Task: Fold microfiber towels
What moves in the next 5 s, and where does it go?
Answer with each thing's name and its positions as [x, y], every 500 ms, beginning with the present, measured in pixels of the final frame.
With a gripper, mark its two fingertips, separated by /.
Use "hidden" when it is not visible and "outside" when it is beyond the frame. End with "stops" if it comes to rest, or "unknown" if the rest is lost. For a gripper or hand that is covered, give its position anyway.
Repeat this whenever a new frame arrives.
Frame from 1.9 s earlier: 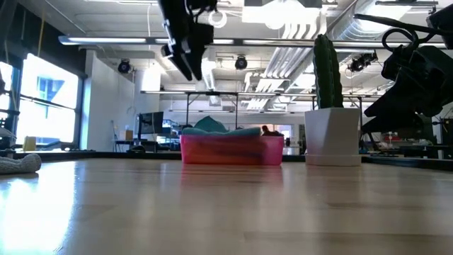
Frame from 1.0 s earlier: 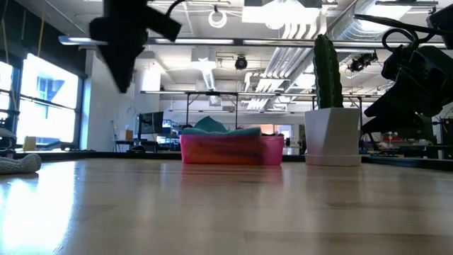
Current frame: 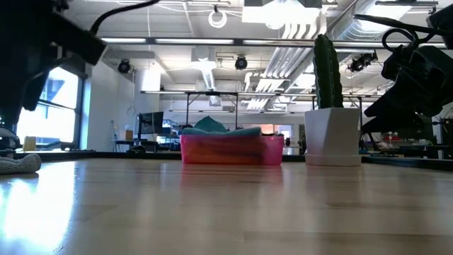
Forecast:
gray microfiber towel: [16, 164] [16, 164] [43, 163] [103, 154] [232, 108] [264, 57] [280, 89] [262, 113] [276, 124] [310, 126] [344, 127]
robot's left gripper: [30, 105]/[13, 117] outside [10, 165]/outside [143, 117]/[143, 117] outside outside outside outside [303, 22]/[303, 22] outside [344, 12]/[344, 12]
robot's right gripper: [364, 114]/[361, 129] [364, 114]/[361, 129] [364, 114]/[361, 129] [364, 114]/[361, 129] [364, 114]/[361, 129] [364, 114]/[361, 129] [364, 114]/[361, 129] [358, 106]/[358, 125] [341, 85]/[349, 104] [341, 87]/[345, 100] [338, 67]/[336, 77]

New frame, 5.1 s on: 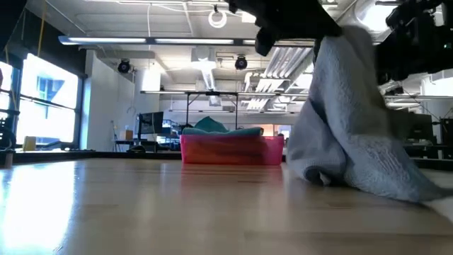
gray microfiber towel: [350, 127] [352, 130] [353, 133] [354, 137] [354, 140] [353, 140] [351, 140] [356, 144] [345, 138] [331, 135] [331, 140]
robot's left gripper: [337, 30]/[337, 30] [330, 58]/[330, 58] [332, 58]/[332, 58] [326, 66]/[326, 66] [318, 73]/[318, 73] [316, 76]/[316, 76] [318, 74]/[319, 73] [306, 66]/[312, 71] [295, 41]/[306, 48] [328, 55]/[342, 50] [358, 118]/[376, 121]
robot's right gripper: [339, 64]/[335, 73] [337, 49]/[328, 63] [352, 62]/[334, 82] [383, 75]/[353, 95] [361, 82]/[341, 98] [353, 87]/[344, 96] [351, 90]/[351, 91] [341, 94]/[341, 94] [318, 90]/[318, 90] [312, 66]/[312, 66] [318, 81]/[318, 81]

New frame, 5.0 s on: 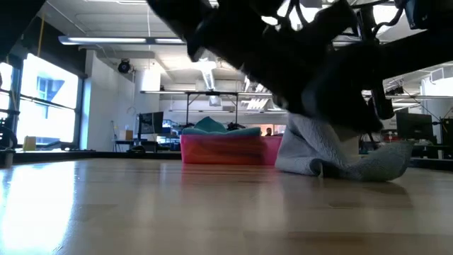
gray microfiber towel: [331, 140] [331, 141] [314, 134] [297, 126] [293, 126] [290, 125] [288, 126] [289, 128] [294, 131] [298, 132] [299, 132]
robot's left gripper: [358, 118]/[376, 121] [375, 122]/[395, 125] [364, 120]/[380, 125] [331, 159]/[338, 165] [343, 193]/[344, 193] [243, 178]/[243, 178] [296, 128]/[298, 129] [307, 141]/[317, 150] [307, 173]/[319, 183] [324, 171]/[334, 184] [328, 152]/[341, 161]
robot's right gripper: [318, 81]/[318, 81] [320, 91]/[320, 91] [308, 68]/[308, 68] [275, 35]/[275, 35] [279, 50]/[279, 50] [303, 88]/[303, 88] [283, 47]/[283, 47] [294, 71]/[294, 71] [297, 74]/[297, 74] [300, 79]/[300, 79] [301, 80]/[301, 80]

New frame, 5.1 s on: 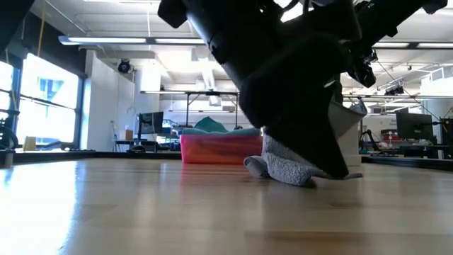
gray microfiber towel: [299, 132] [299, 133] [300, 133] [302, 134] [298, 139] [292, 132] [286, 121] [280, 115] [275, 111] stops
robot's left gripper: [329, 158]/[342, 167] [324, 175]/[338, 186] [327, 182]/[327, 182] [308, 157]/[308, 157] [269, 132]/[269, 132] [286, 28]/[286, 28] [283, 22]/[283, 22] [282, 17]/[282, 17] outside outside outside
robot's right gripper: [301, 80]/[301, 80] [302, 81]/[302, 81] [302, 81]/[302, 81] [308, 85]/[311, 90] [354, 108]/[347, 113] [364, 70]/[344, 77] [354, 110]/[342, 105] [368, 159]/[357, 146] [357, 156]/[351, 144] [328, 138]/[325, 131] [323, 160]/[321, 148]

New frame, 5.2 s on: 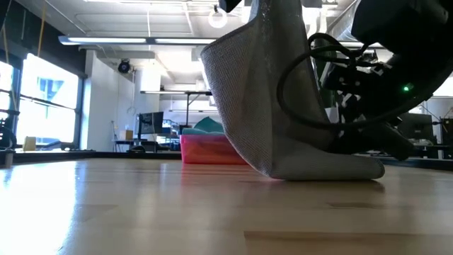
gray microfiber towel: [273, 110] [288, 105] [304, 83] [309, 58] [294, 71] [279, 84] [273, 92] [280, 91] [287, 99] [293, 113] [294, 126]
robot's left gripper: outside [266, 2]/[266, 2] outside outside outside outside outside outside [263, 10]/[263, 10] [240, 18]/[240, 18] [258, 63]/[258, 63]
robot's right gripper: [323, 158]/[322, 151] [346, 141]/[346, 141] [378, 28]/[378, 28] outside outside [374, 46]/[374, 46] [335, 56]/[335, 56] [330, 48]/[330, 48] [335, 48]/[335, 48] [326, 48]/[326, 48] [380, 110]/[380, 110]

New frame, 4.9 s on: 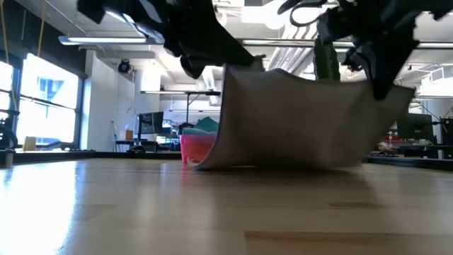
gray microfiber towel: [297, 124] [282, 136] [268, 147] [263, 157] [260, 158] [257, 160] [255, 163] [253, 165] [255, 165] [264, 166] [269, 167]
robot's left gripper: [251, 59]/[251, 59] [260, 79]/[260, 79] [214, 120]/[214, 120] [199, 131]/[199, 131] [196, 131]/[196, 131] [193, 143]/[193, 143] [188, 151]/[189, 151] [177, 148]/[188, 157] [194, 127]/[195, 143] [190, 105]/[193, 121] [164, 154]/[160, 163]
robot's right gripper: [376, 98]/[376, 98] [371, 119]/[371, 119] [322, 138]/[322, 138] [308, 155]/[308, 155] [298, 155]/[296, 153] [305, 149]/[301, 143] [293, 153]/[291, 150] [308, 158]/[304, 156] [309, 157]/[307, 155] [284, 164]/[289, 161] [343, 169]/[335, 162]

